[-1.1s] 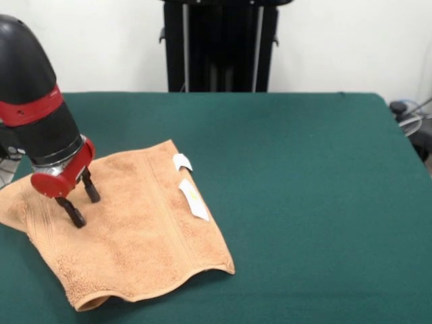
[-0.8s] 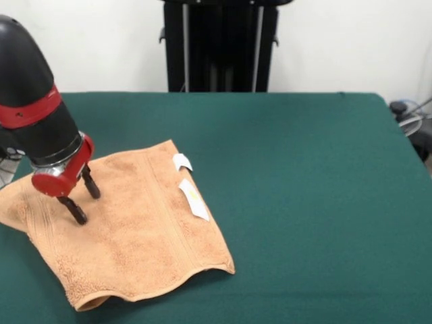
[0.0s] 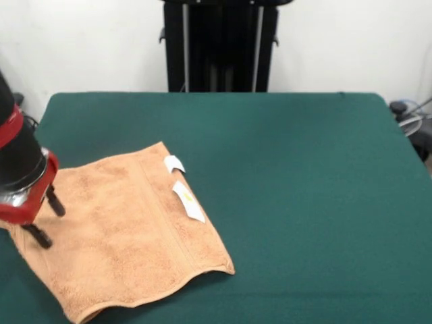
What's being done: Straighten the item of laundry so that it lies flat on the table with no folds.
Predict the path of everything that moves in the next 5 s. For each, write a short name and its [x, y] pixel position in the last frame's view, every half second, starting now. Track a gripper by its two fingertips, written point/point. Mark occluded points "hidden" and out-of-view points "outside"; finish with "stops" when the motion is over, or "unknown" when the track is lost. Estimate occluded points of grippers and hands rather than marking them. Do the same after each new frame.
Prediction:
orange towel: [111, 231] [108, 232] [107, 232] [108, 229] [109, 224] [111, 215] [111, 210] stops
red and black gripper: [48, 246]/[61, 215] [44, 249]/[58, 219] [44, 247]/[59, 219] [45, 242]/[62, 215] [46, 234]/[64, 209] [49, 219]/[67, 195] [52, 208]/[71, 186] [53, 204]/[73, 181] [53, 204]/[73, 181] [53, 204]/[73, 181] [52, 189]/[71, 166]

